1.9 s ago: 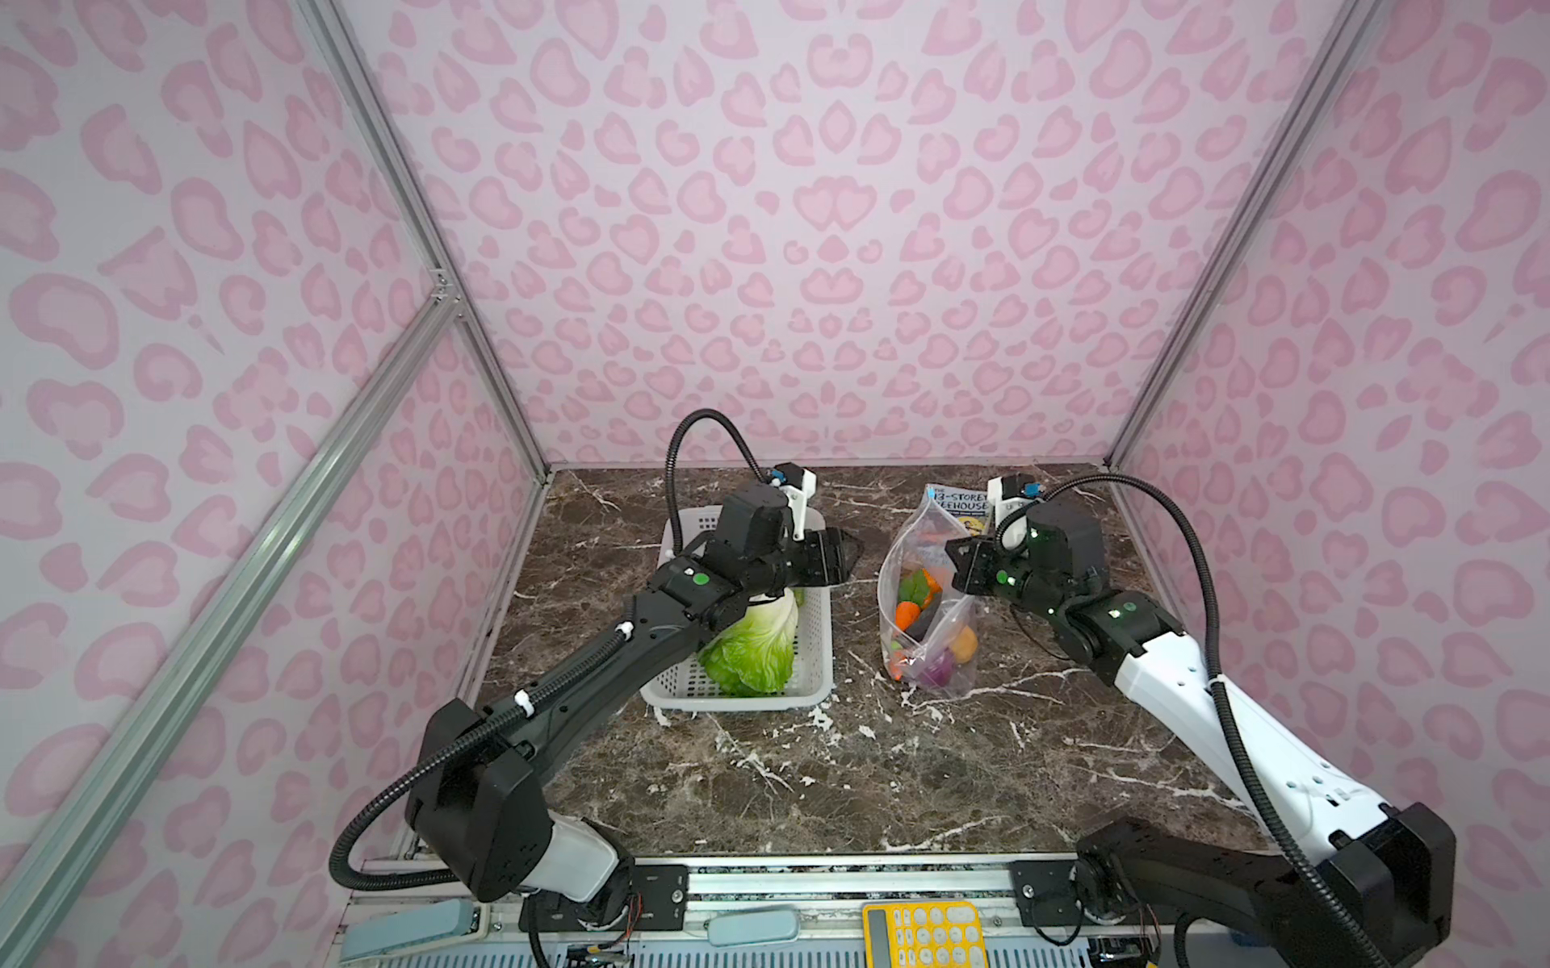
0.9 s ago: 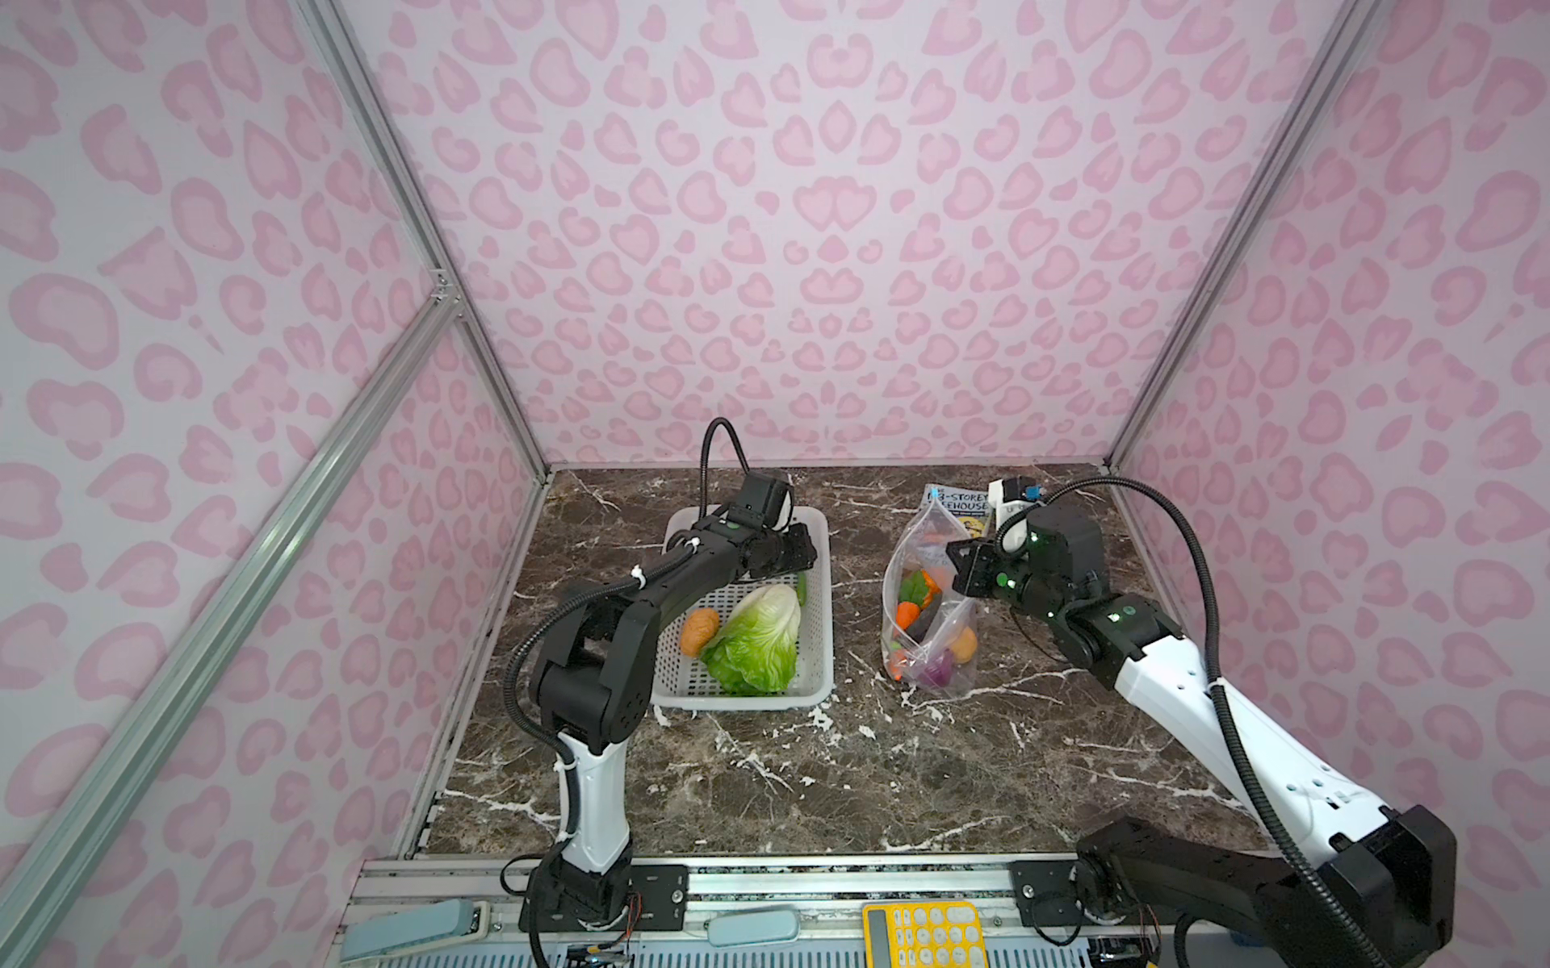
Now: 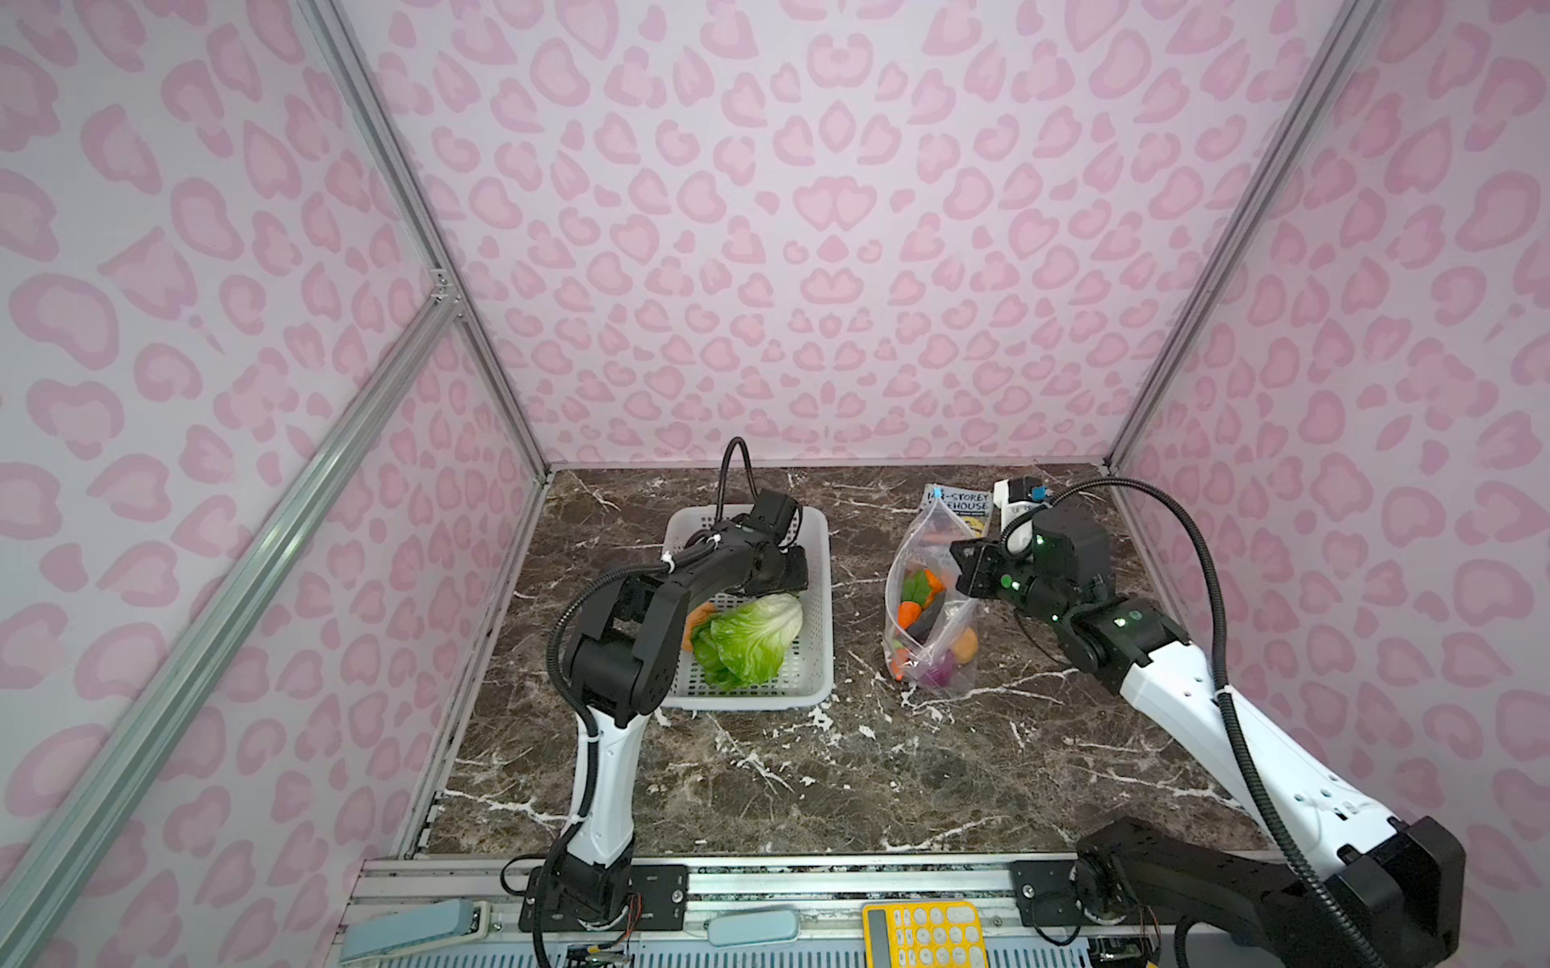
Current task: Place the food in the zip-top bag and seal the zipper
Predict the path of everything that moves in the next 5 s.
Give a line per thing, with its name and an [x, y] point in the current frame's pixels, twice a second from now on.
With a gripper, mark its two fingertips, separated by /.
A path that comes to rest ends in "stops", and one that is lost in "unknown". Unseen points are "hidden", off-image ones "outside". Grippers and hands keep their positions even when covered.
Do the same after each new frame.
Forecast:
slender green pepper: hidden hidden hidden hidden [908, 537] [914, 555] [915, 588] hidden [906, 598] stops
robot's left gripper: [781, 584]/[804, 581] [785, 583]/[794, 582] [788, 551]/[795, 550] [801, 512]/[807, 510] [883, 530]/[890, 532] [920, 574]/[927, 576] [910, 591]/[918, 595] [894, 593]/[924, 605] [873, 571]/[907, 581] [750, 561]/[785, 561] [691, 603]/[726, 596]

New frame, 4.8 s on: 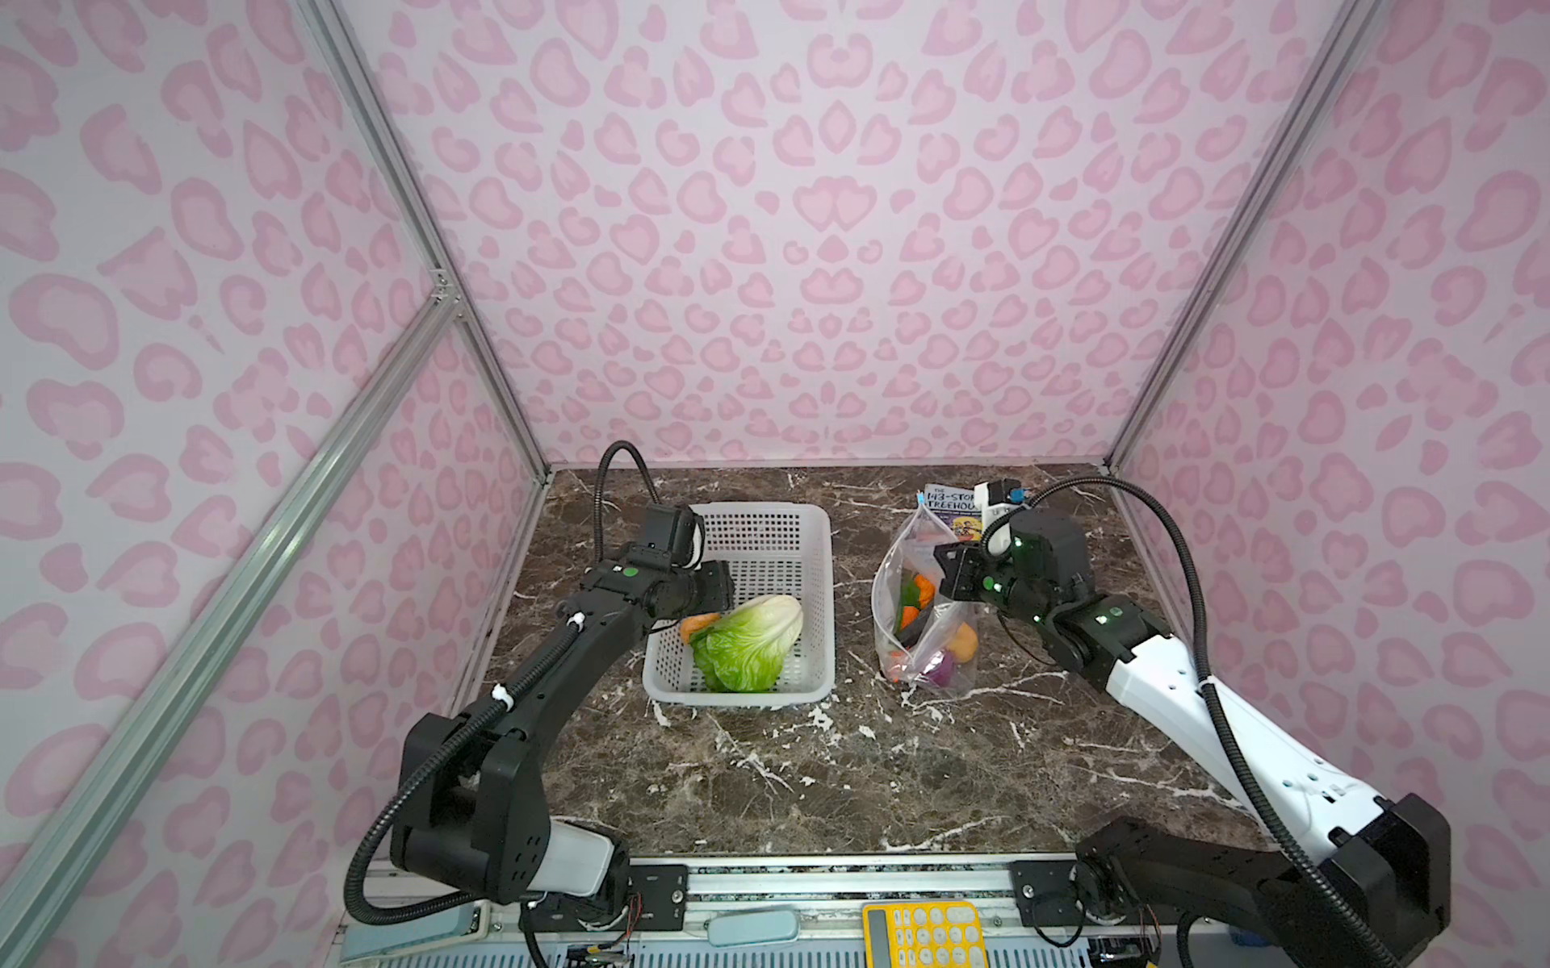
orange-brown potato: [697, 622] [704, 628] [711, 633] [713, 632] [714, 630] [715, 632] [717, 634] [713, 612] [741, 561] [834, 525] [909, 546]
robot's left gripper: [698, 593]/[734, 587] [706, 615]/[739, 608] [745, 626]/[775, 619] [710, 595]/[744, 592] [692, 603]/[725, 602] [701, 621]/[736, 621] [706, 630]/[739, 630] [704, 610]/[731, 609] [715, 551]/[743, 549] [829, 525]/[853, 527] [911, 557]/[933, 562]

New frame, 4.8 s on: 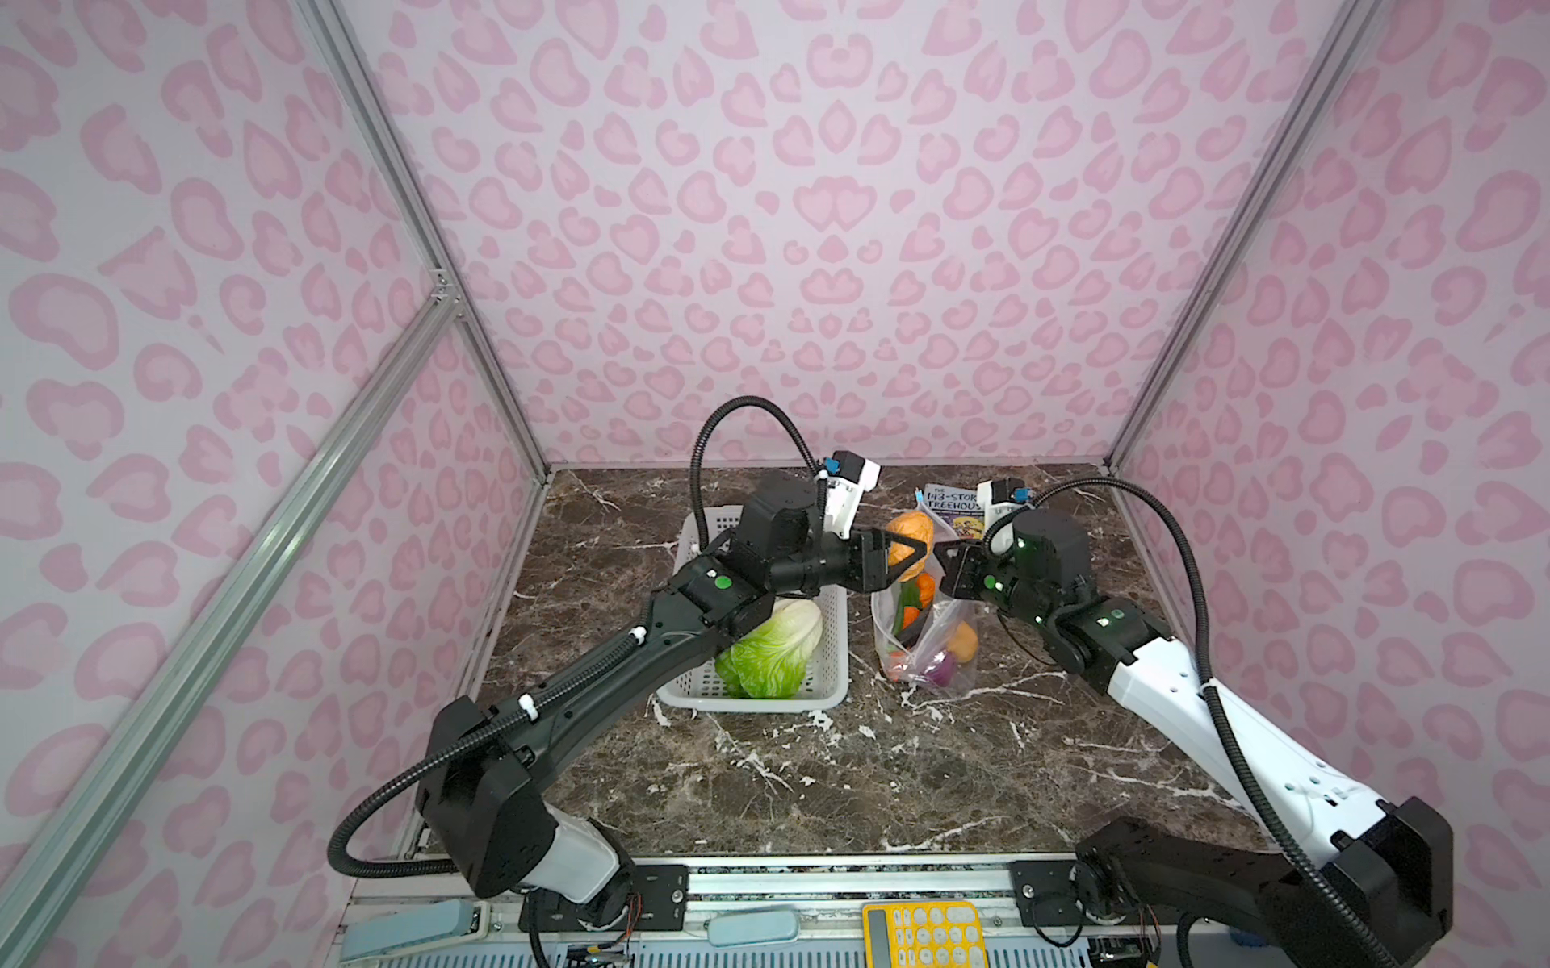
orange-brown potato: [908, 537] [910, 562] [912, 587] [912, 607] [908, 635] [906, 639] [911, 638] [930, 634] [915, 637] stops
robot's left gripper: [901, 543]/[923, 549] [910, 576]/[934, 581] [901, 592]/[929, 597] [894, 599]/[930, 606] [872, 574]/[912, 581] [859, 579]/[886, 584] [859, 555]/[860, 555] [873, 542]/[874, 543] [819, 545]/[868, 552] [747, 553]/[800, 577] [758, 599]/[802, 627]
robot's right gripper: [935, 547]/[937, 548] [938, 547]/[939, 547] [935, 548]/[937, 548] [932, 551]/[933, 551] [933, 551]/[934, 551] [930, 553]/[932, 553] [949, 557]/[951, 557] [996, 514]/[998, 514] [949, 547]/[951, 547] [940, 548]/[942, 548] [933, 549]/[935, 549]

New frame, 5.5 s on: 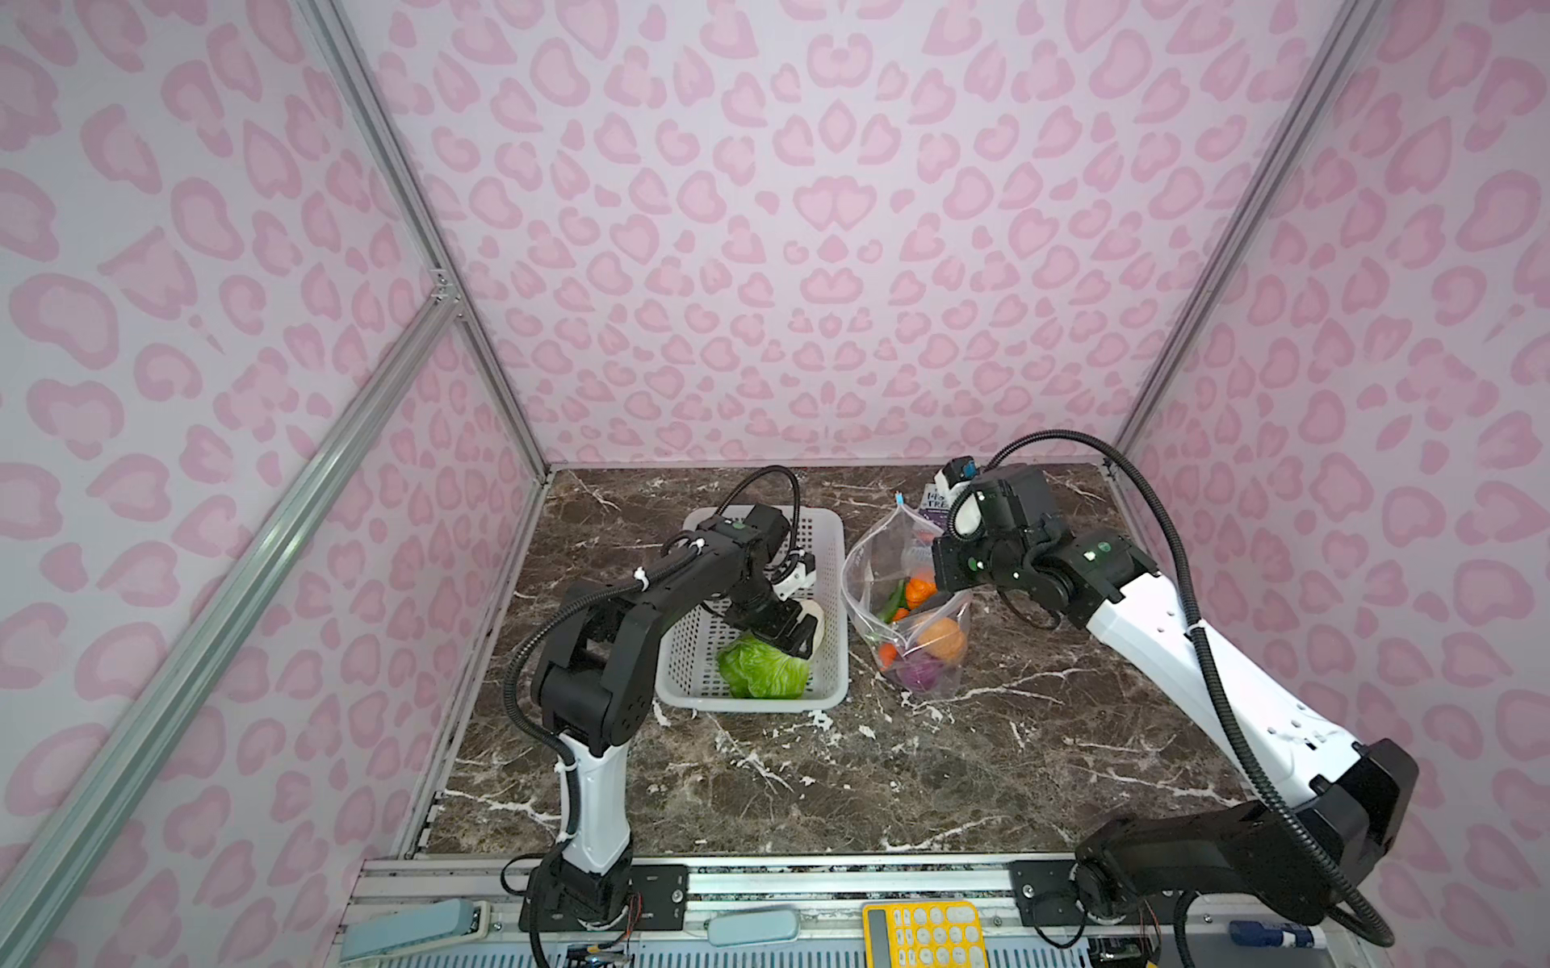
napa cabbage: [773, 651] [771, 611] [769, 570] [794, 552] [838, 549] [866, 542] [867, 529] [869, 529] [874, 540] [886, 551] [899, 561]
robot's left gripper: [765, 636]/[809, 657] [772, 644]/[796, 655] [754, 570]/[782, 578] [791, 536]/[816, 538] [854, 547]/[880, 549] [850, 534]/[882, 535] [851, 518]/[887, 516] [854, 517]/[890, 508] [866, 533]/[901, 522] [870, 546]/[905, 532] [876, 554]/[918, 545]
robot's right gripper: [934, 552]/[935, 551] [937, 552]/[938, 551] [937, 545]/[939, 545] [934, 538]/[935, 538] [927, 535]/[928, 535] [921, 537]/[923, 537] [908, 543]/[910, 543] [903, 543]/[904, 543] [901, 546]/[902, 546] [909, 537]/[911, 538] [916, 535]/[918, 535]

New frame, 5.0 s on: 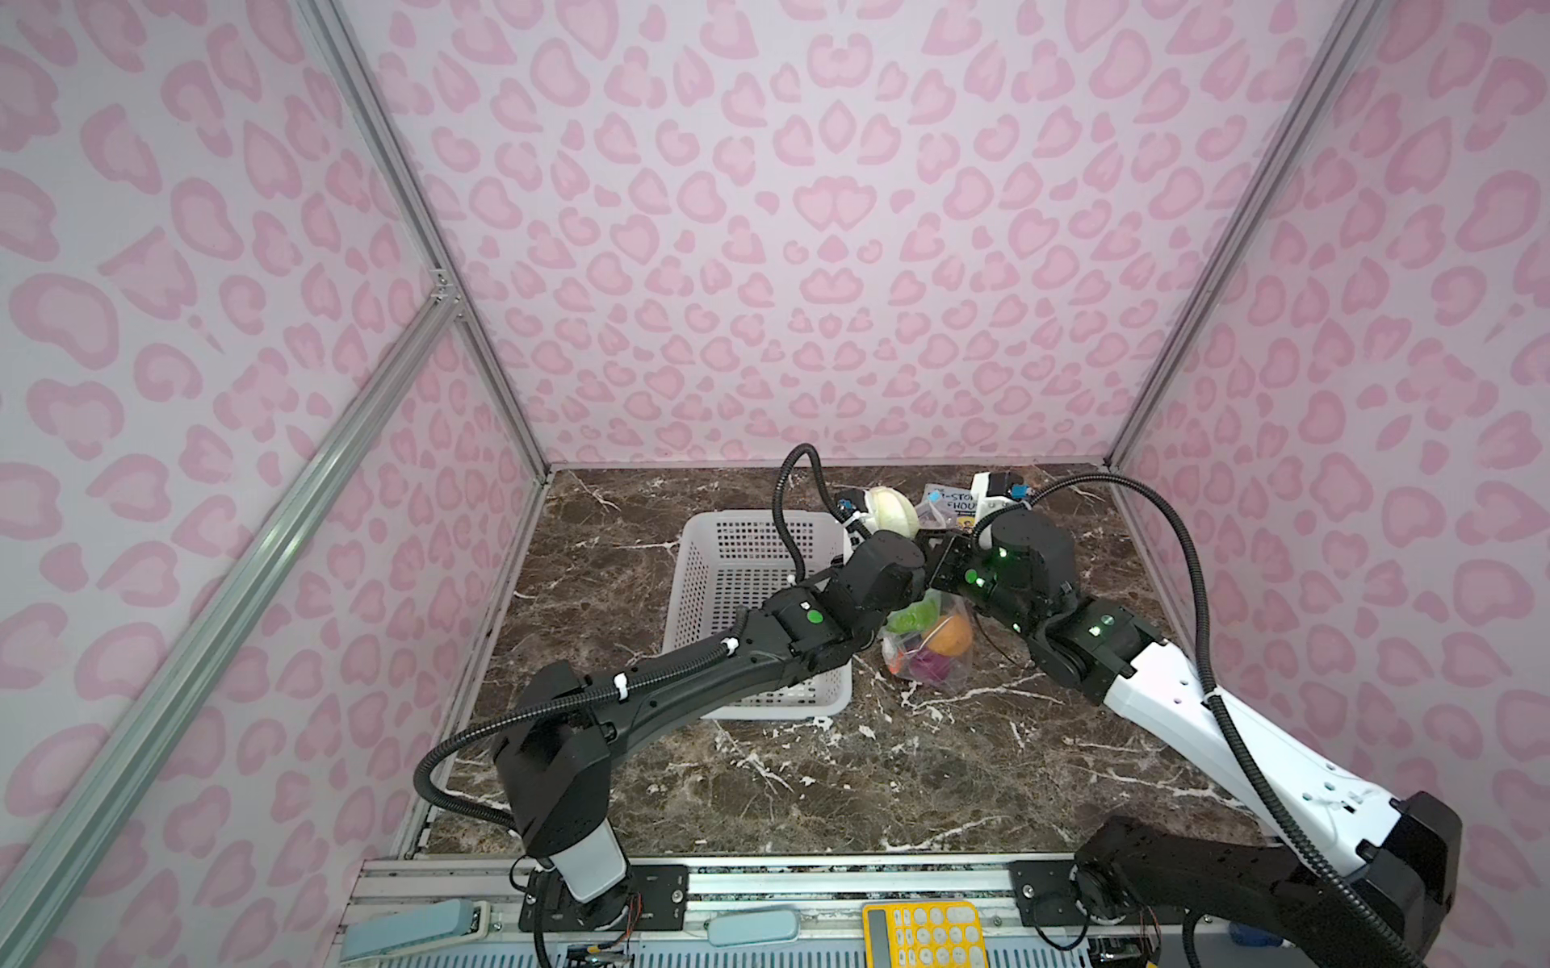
robot's left gripper: [876, 554]/[918, 545] [869, 544]/[905, 533] [875, 539]/[909, 527] [859, 526]/[891, 513] [856, 529]/[889, 513] [854, 546]/[916, 529] [857, 530]/[916, 515] [835, 534]/[892, 519] [815, 577]/[852, 566] [826, 594]/[857, 580] [842, 564]/[876, 548]
robot's right gripper: [916, 535]/[918, 535] [911, 535]/[912, 535] [915, 533]/[916, 534] [906, 529]/[907, 529] [903, 522]/[904, 523] [916, 517]/[917, 518] [923, 526]/[924, 527] [934, 541]/[935, 542] [944, 551]/[945, 552] stops

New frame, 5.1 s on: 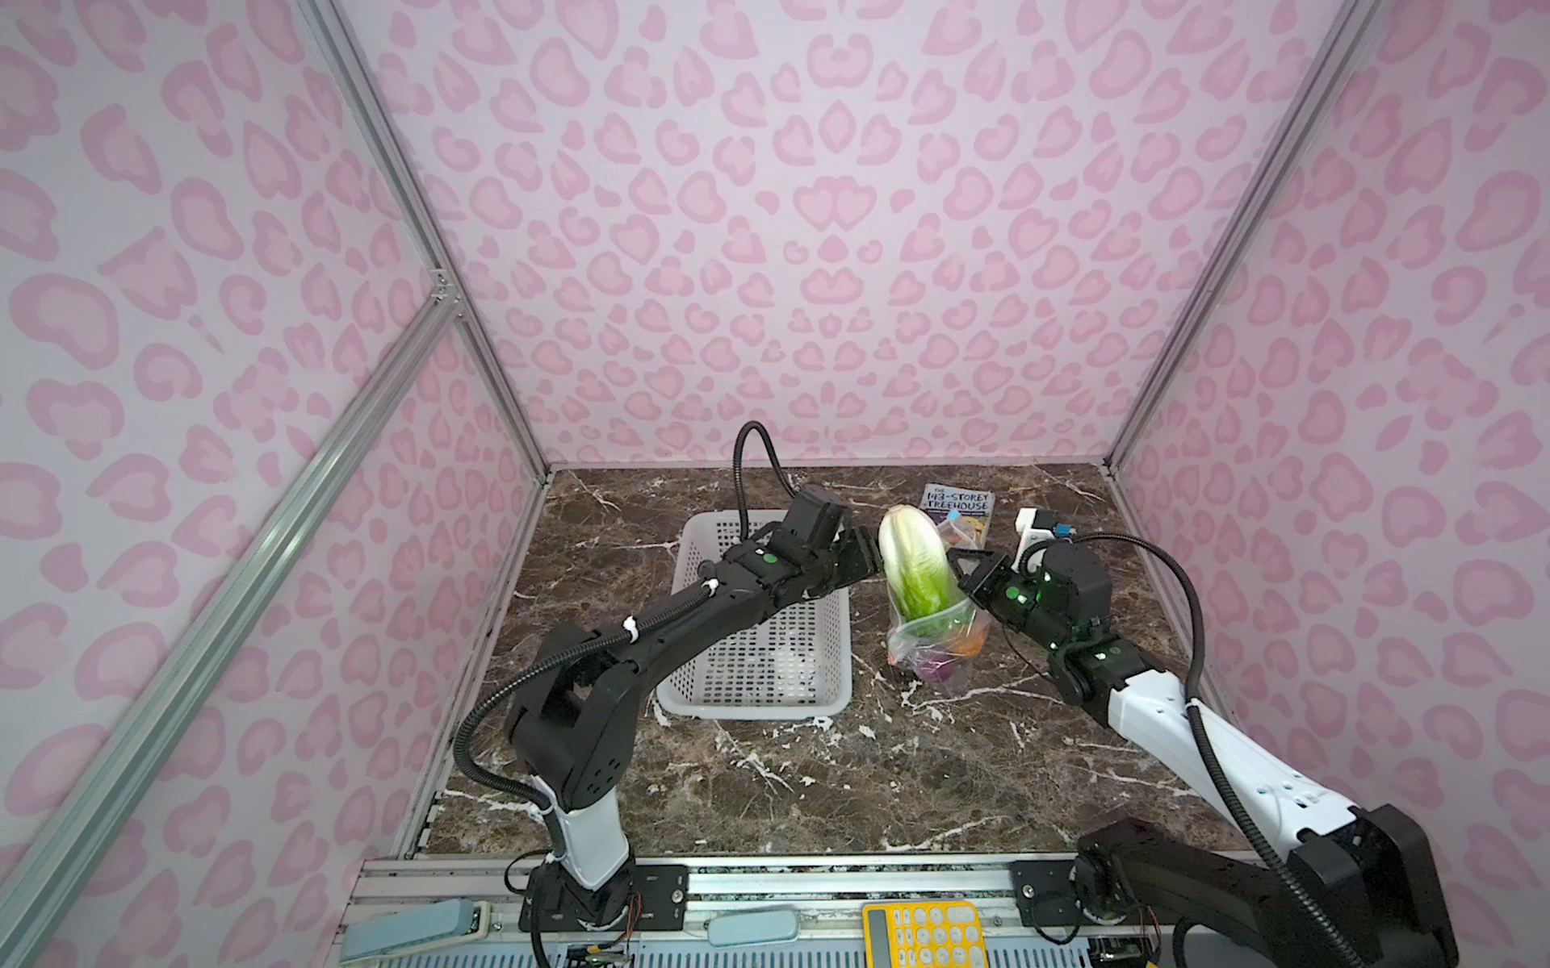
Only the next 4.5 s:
napa cabbage: [920, 571] [957, 588] [971, 594] [970, 590] [968, 585] [953, 581] [914, 590] [880, 609] [867, 611] [860, 612]
robot's left gripper: [854, 567]/[887, 552] [899, 582]/[933, 570] [923, 583]/[955, 574] [916, 607]/[937, 601] [925, 610]/[944, 605] [929, 608]/[949, 603] [902, 617]/[922, 612] [878, 635]/[899, 630] [835, 606]/[885, 591] [781, 588]/[829, 564]
robot's right gripper: [948, 552]/[949, 553] [977, 572]/[978, 573] [997, 591]/[998, 592] [995, 598]/[996, 599] [994, 600]/[995, 601] [976, 593]/[977, 594] [926, 585]/[927, 585] [890, 586]/[891, 586] stops

